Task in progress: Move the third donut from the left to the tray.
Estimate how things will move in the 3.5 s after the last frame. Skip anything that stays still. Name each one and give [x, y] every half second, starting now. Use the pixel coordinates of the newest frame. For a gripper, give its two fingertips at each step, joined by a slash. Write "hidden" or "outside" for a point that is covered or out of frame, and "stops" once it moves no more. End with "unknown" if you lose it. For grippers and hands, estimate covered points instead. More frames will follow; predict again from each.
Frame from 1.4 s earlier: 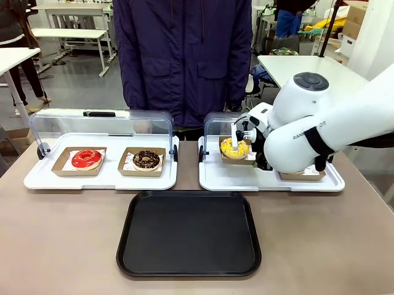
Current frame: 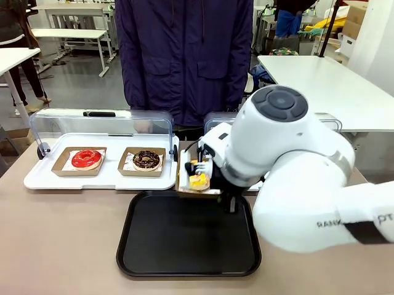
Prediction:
yellow sprinkled donut in cardboard box: [203, 179] [192, 200] [188, 216] [189, 218] [189, 221] stops
robot's right gripper: [221, 200]/[221, 201] [208, 230]/[208, 230] [206, 238]/[206, 239] [207, 238]/[207, 251] [208, 232]/[208, 250] [215, 208]/[214, 241] [213, 204]/[214, 240] [215, 203]/[216, 238]

